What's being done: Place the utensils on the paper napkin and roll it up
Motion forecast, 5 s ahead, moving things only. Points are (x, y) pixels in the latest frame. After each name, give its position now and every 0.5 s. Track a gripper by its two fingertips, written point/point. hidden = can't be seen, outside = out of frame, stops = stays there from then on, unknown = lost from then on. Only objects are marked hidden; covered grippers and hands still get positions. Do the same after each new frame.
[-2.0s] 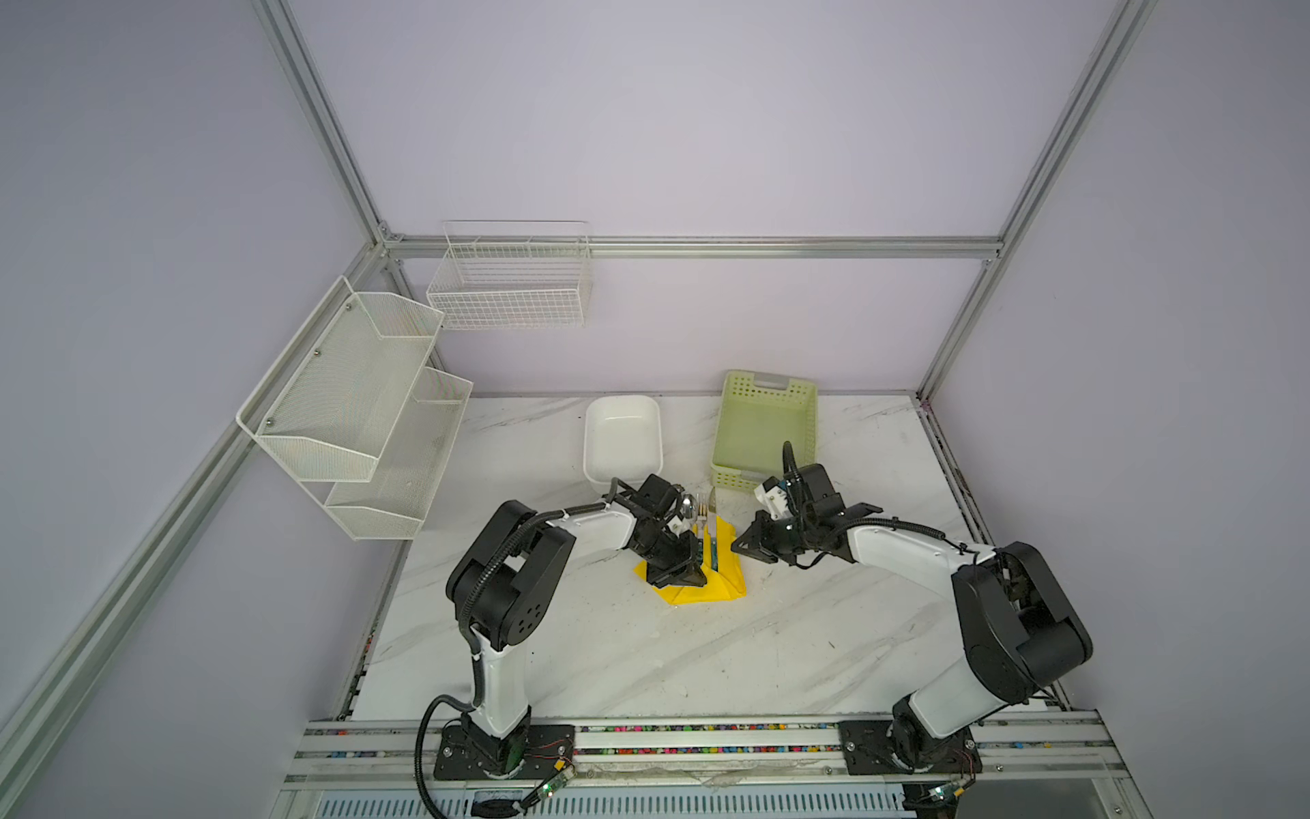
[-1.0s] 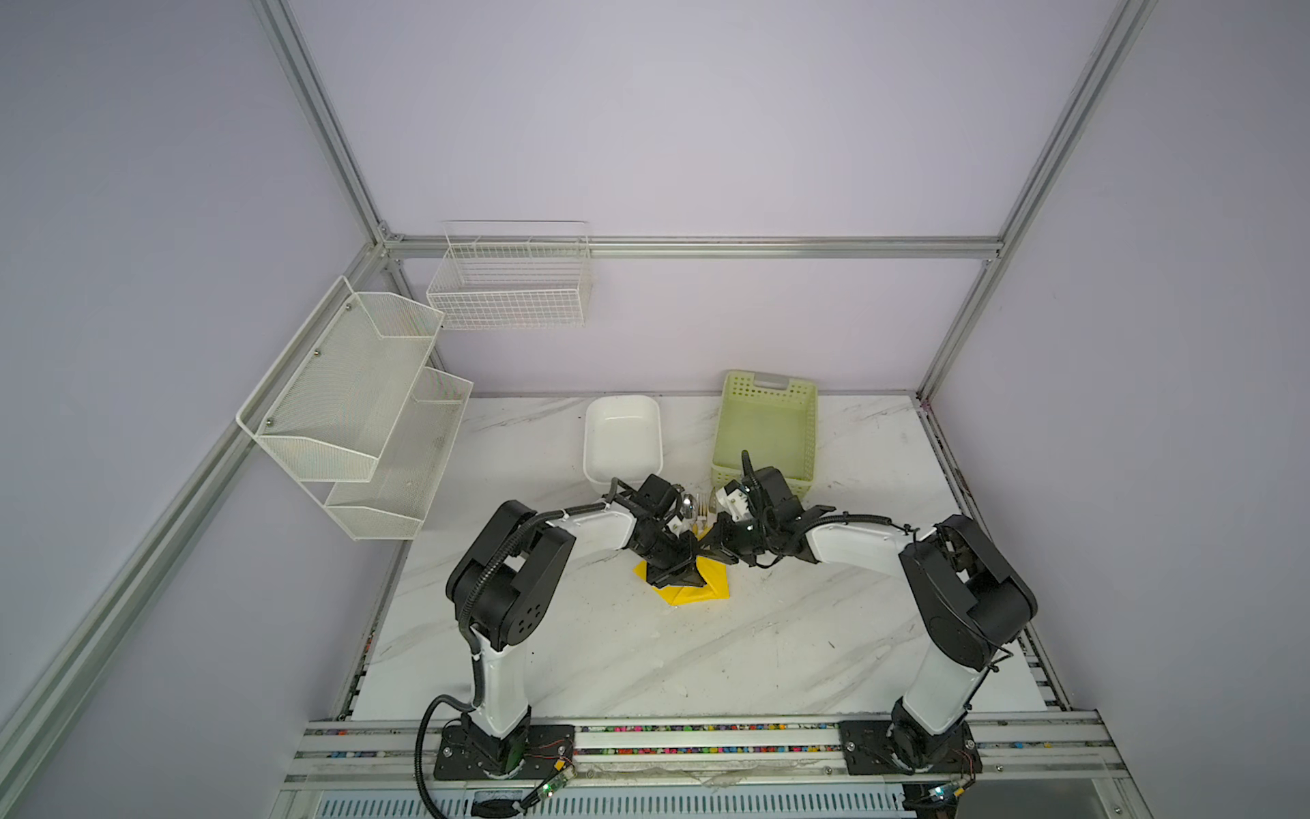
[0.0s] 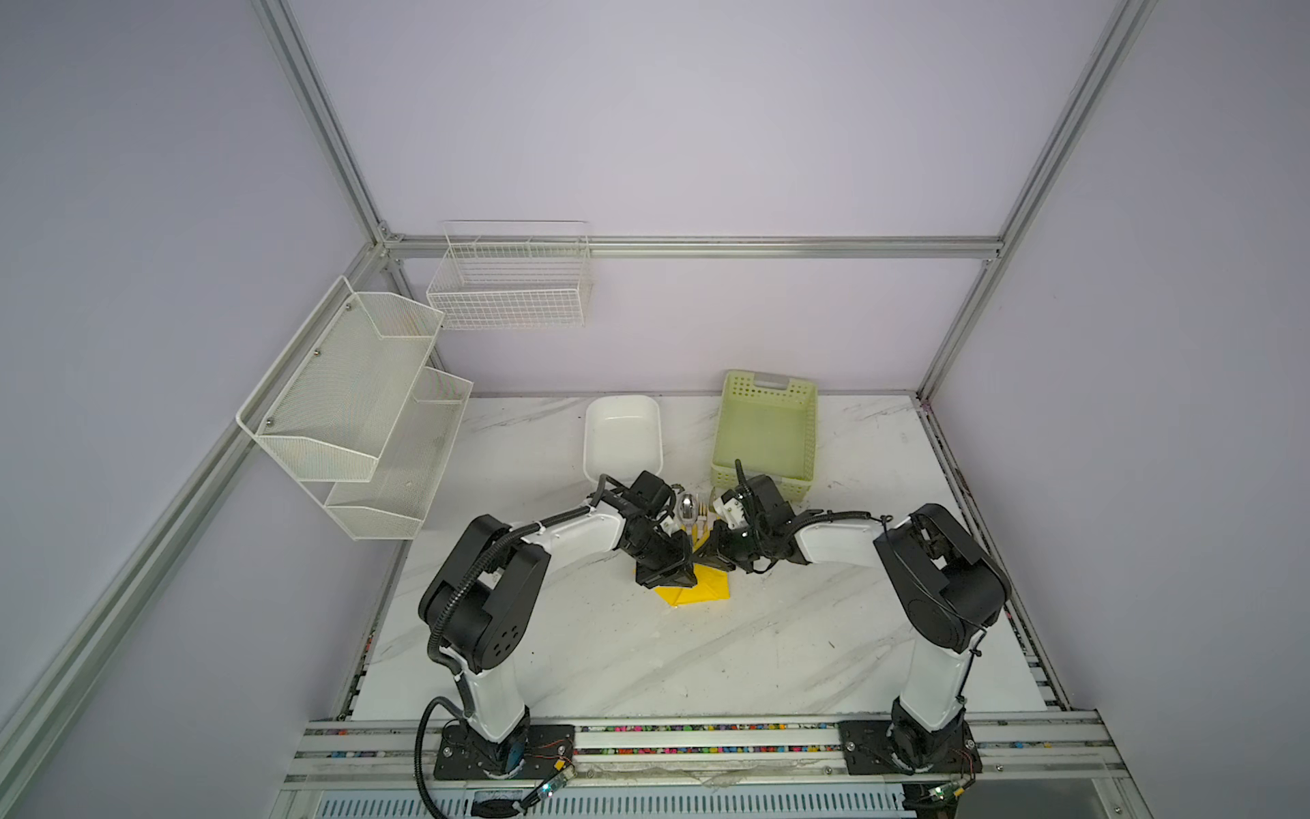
robot's left gripper: (693, 584)/(696, 582) (685, 591)/(688, 590) (685, 592)/(685, 592) (684, 592)/(685, 592) (684, 593)/(684, 593) (684, 593)/(684, 593) (679, 602)/(679, 602) (679, 603)/(680, 603) (679, 603)/(679, 603) (660, 584)/(661, 584) (647, 573)/(647, 573)
robot's right gripper: (693, 559)/(693, 559) (693, 559)/(693, 559) (693, 558)/(693, 558) (684, 561)/(684, 561) (676, 559)/(676, 559) (673, 569)/(673, 569) (672, 568)/(672, 568) (666, 568)/(667, 568) (666, 571)/(666, 572) (656, 566)/(668, 573) (665, 572)/(665, 573)

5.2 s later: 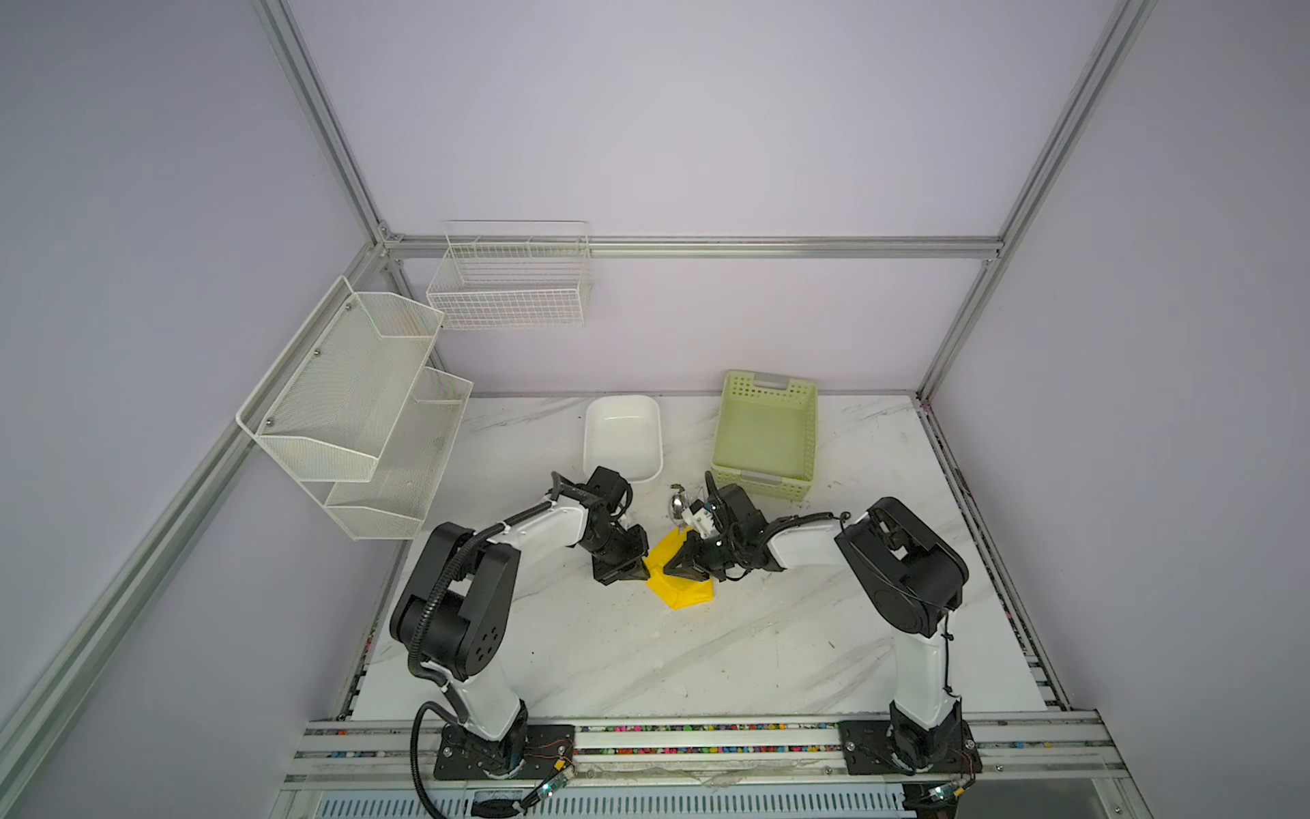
robot's left gripper: (649, 577)/(649, 577) (661, 561)/(662, 561) (664, 566)/(664, 566) (663, 568)/(663, 568) (663, 568)/(663, 568) (662, 568)/(663, 568) (662, 568)/(662, 568) (662, 566)/(663, 566) (685, 551)/(685, 551) stops

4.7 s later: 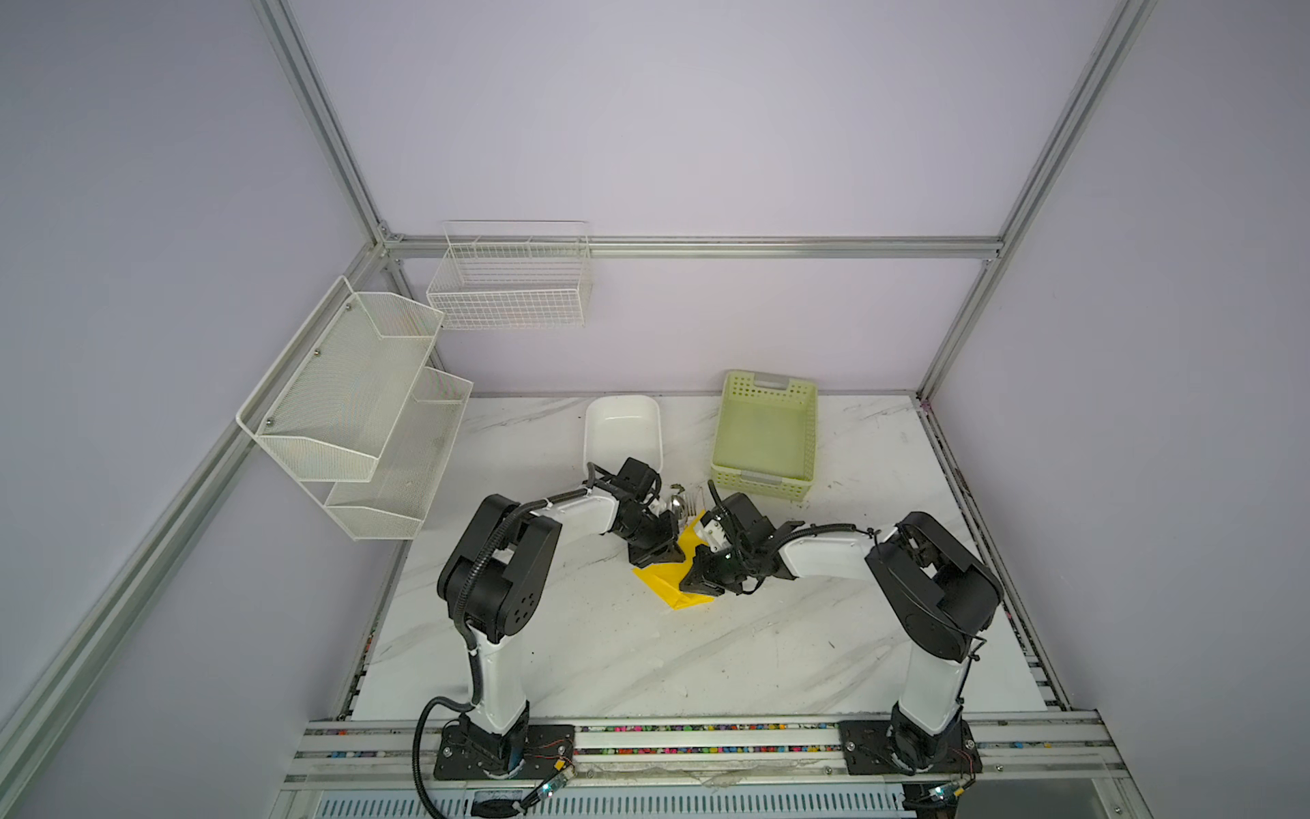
robot's right gripper: (681, 589)/(681, 589) (682, 590)/(682, 590) (686, 580)/(686, 580) (708, 589)/(708, 589) (715, 587)/(716, 587) (718, 590)/(719, 590) (713, 559)/(714, 559) (687, 548)/(687, 548) (679, 545)/(679, 545) (678, 546)/(679, 546) (681, 565)/(682, 565)

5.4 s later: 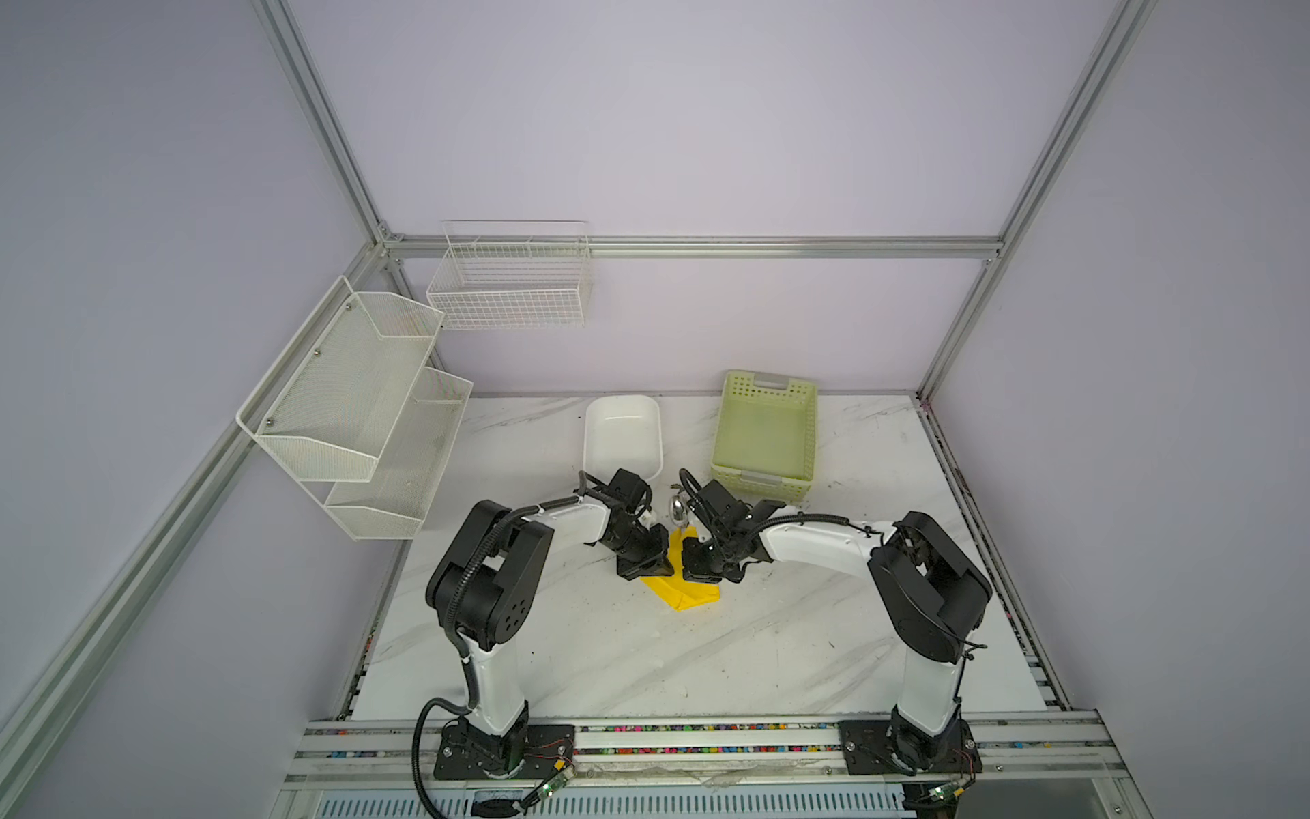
robot's left gripper: (671, 575)/(671, 575) (670, 575)/(671, 574) (641, 565)/(650, 561) (644, 593)/(659, 583) (653, 580)/(667, 570) (653, 563)/(666, 553) stops

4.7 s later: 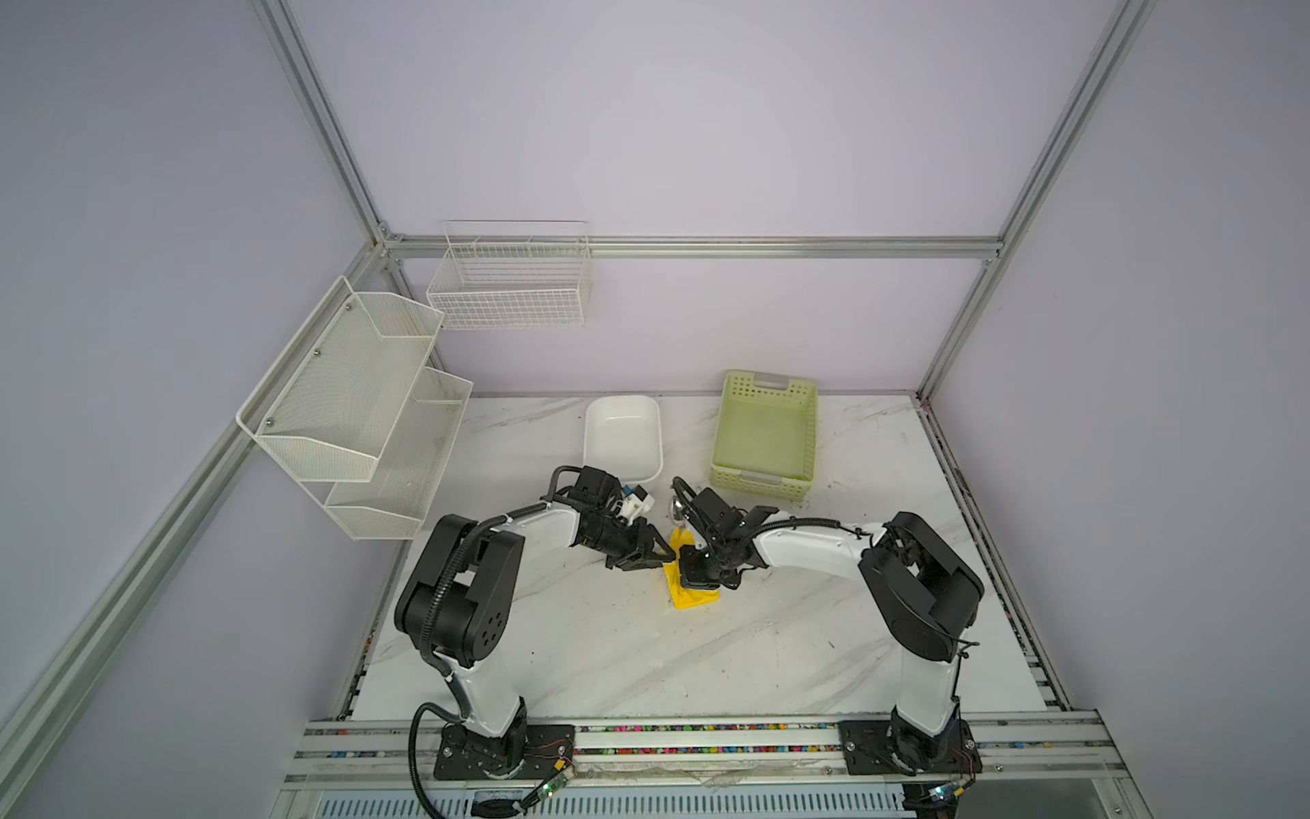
robot's left gripper: (665, 562)/(675, 557) (662, 558)/(674, 553) (667, 556)/(678, 551) (668, 555)/(679, 550) (667, 548)/(678, 543) (662, 556)/(673, 551) (668, 577)/(678, 573) (668, 570)/(671, 568) (655, 576)/(655, 576) stops

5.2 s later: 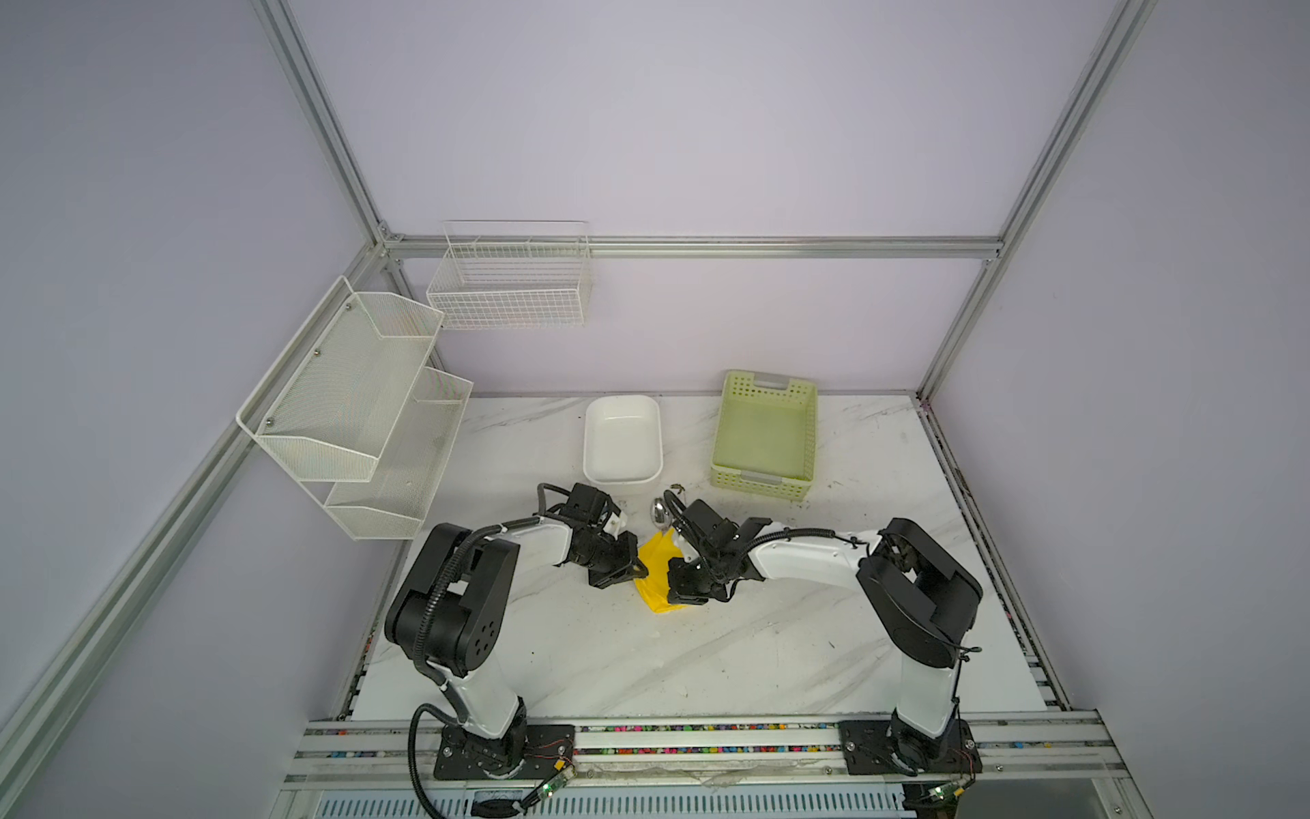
robot's left gripper: (646, 573)/(646, 573) (652, 569)/(652, 569) (673, 566)/(673, 566) (676, 570)/(676, 570) (674, 571)/(674, 571) (673, 571)/(673, 571) (671, 572)/(671, 572) (668, 566)/(668, 566) (674, 565)/(674, 565) (686, 560)/(686, 559) (693, 565)/(693, 565)

